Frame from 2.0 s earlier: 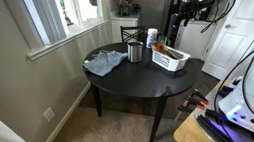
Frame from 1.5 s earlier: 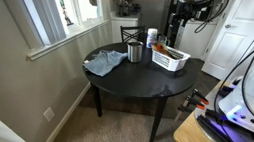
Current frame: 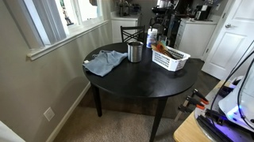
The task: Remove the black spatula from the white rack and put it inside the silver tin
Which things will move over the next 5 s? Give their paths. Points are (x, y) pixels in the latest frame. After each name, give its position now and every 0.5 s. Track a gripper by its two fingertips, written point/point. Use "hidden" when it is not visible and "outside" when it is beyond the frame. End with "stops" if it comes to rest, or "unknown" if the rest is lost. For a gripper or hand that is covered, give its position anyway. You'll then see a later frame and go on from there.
gripper: (162, 33)/(152, 31) (163, 35)/(153, 35) (159, 40)/(149, 40) (163, 35)/(153, 38) (163, 33)/(153, 36) (162, 35)/(152, 39) (162, 39)/(154, 42) (161, 42)/(157, 43) (159, 41)/(159, 41) (160, 41)/(158, 42) (162, 39)/(155, 42)

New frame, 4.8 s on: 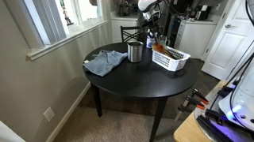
black spatula: (165, 49) (165, 49) (166, 48) (167, 42) (166, 31) (157, 24) (146, 19) (134, 20) (133, 26) (138, 30) (140, 35)
gripper: (162, 40)/(157, 42) (161, 40)/(156, 42) (160, 40)/(159, 40) (161, 35)/(160, 35) (158, 20)/(158, 20) (152, 13)/(151, 13) (141, 0)/(141, 0) (131, 1)/(131, 1) (133, 11)/(133, 11) (138, 16)/(138, 16) (142, 24)/(141, 24)

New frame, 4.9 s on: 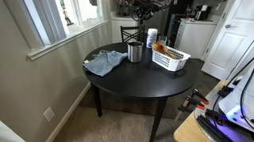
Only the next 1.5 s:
black spatula: (140, 35) (139, 37) (136, 43) (136, 44)
gripper: (141, 23)/(141, 23) (144, 26)/(141, 25) (147, 27)/(139, 24) (148, 27)/(138, 23)

